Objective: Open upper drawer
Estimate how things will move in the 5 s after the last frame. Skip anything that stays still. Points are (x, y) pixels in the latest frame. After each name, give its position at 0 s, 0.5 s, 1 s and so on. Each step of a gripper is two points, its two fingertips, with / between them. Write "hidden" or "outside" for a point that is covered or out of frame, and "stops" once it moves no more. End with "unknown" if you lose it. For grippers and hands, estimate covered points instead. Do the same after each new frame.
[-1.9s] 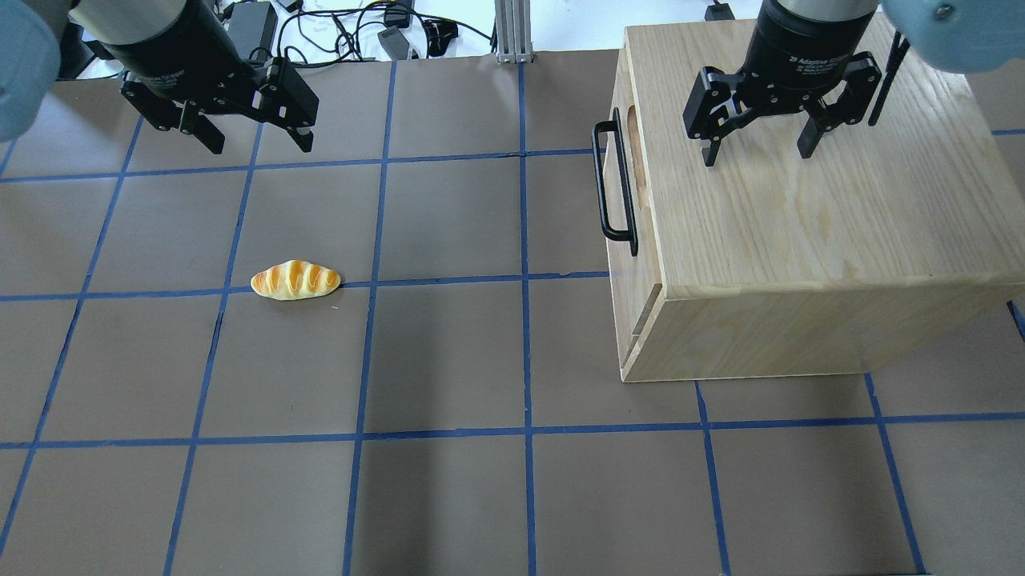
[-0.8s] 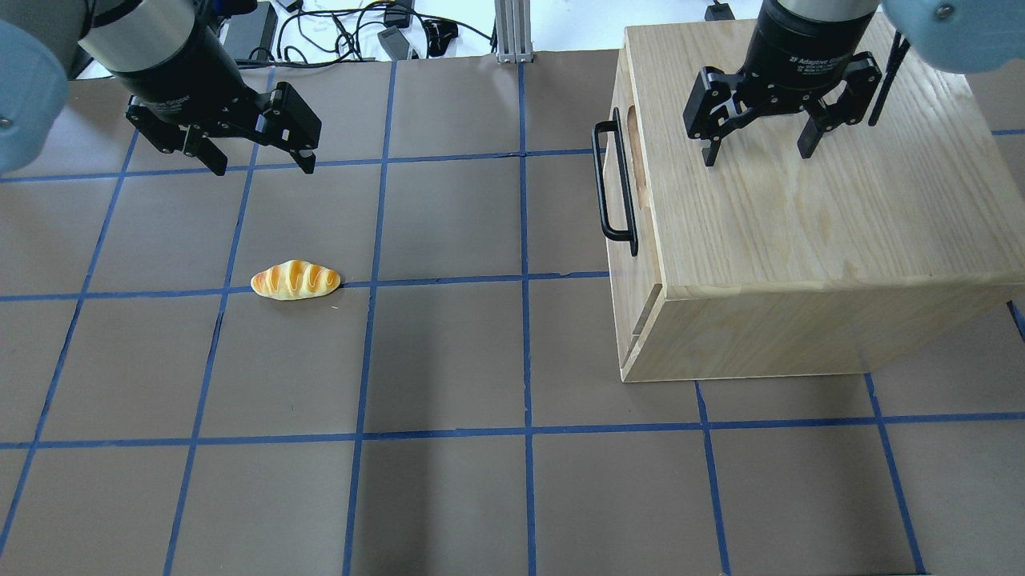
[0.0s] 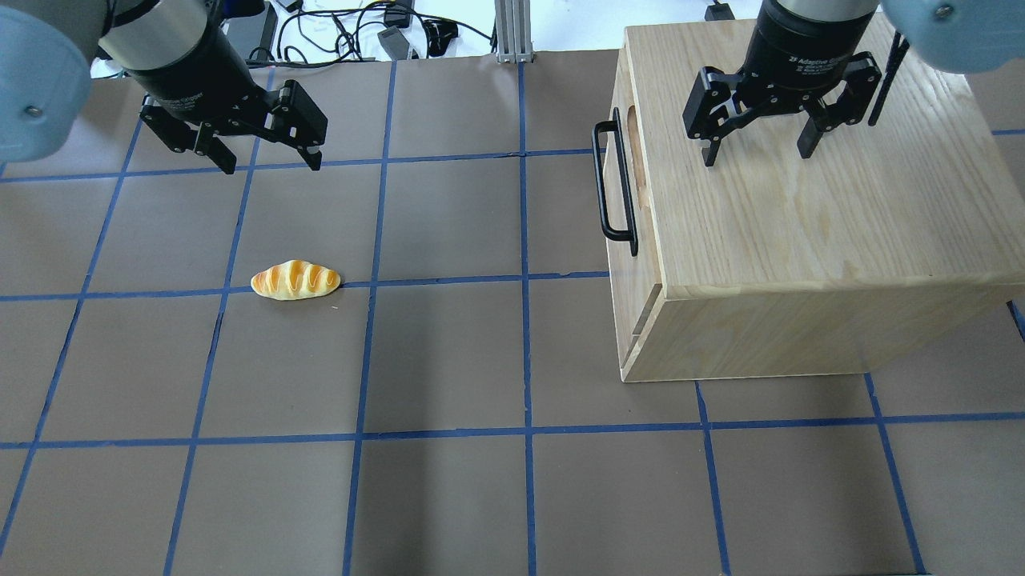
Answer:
upper wooden drawer with black handle: (772, 187) (772, 187) (772, 187) (772, 187) (772, 187) (769, 187) (767, 187) (764, 187) (739, 189) (709, 190) (679, 190)
left gripper: (229, 171)/(317, 168) (326, 161)/(406, 147) (460, 171)/(536, 147) (525, 194)/(601, 170) (539, 204)/(612, 180) (537, 204)/(610, 182) (534, 203)/(607, 183) (530, 202)/(604, 184) (508, 196)/(579, 181) (479, 195)/(549, 181) (450, 195)/(519, 181)

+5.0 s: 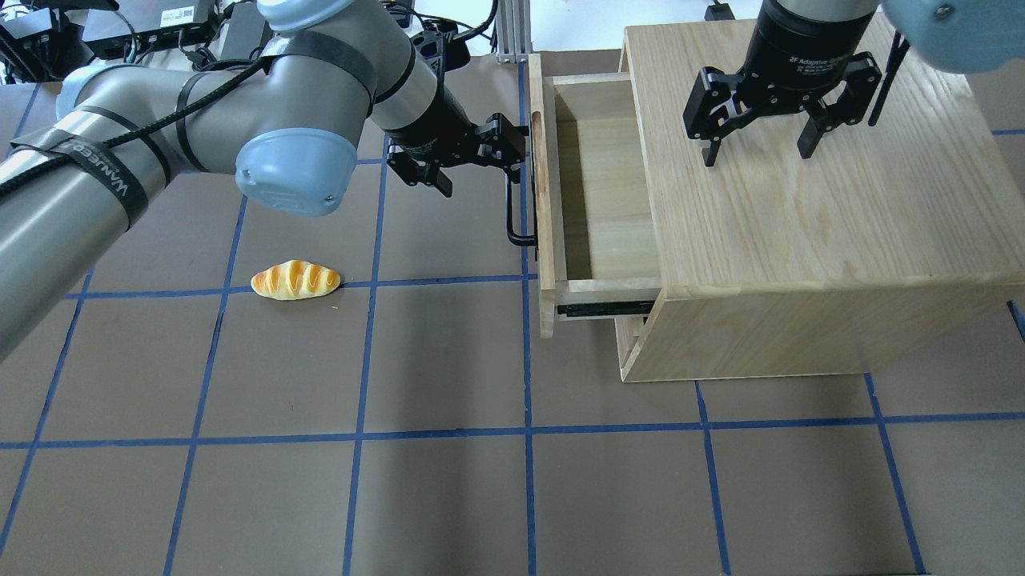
upper wooden drawer with black handle: (677, 190) (655, 192) (629, 192) (604, 194) (586, 195) (570, 195) stops
left gripper: (448, 195)/(517, 181) (429, 197)/(497, 182) (401, 199)/(470, 186) (378, 202)/(447, 189) (361, 205)/(431, 194) (336, 203)/(408, 190) (269, 188)/(346, 177) (181, 175)/(272, 171) (166, 169)/(262, 167) (160, 162)/(257, 160) (159, 160)/(256, 160)

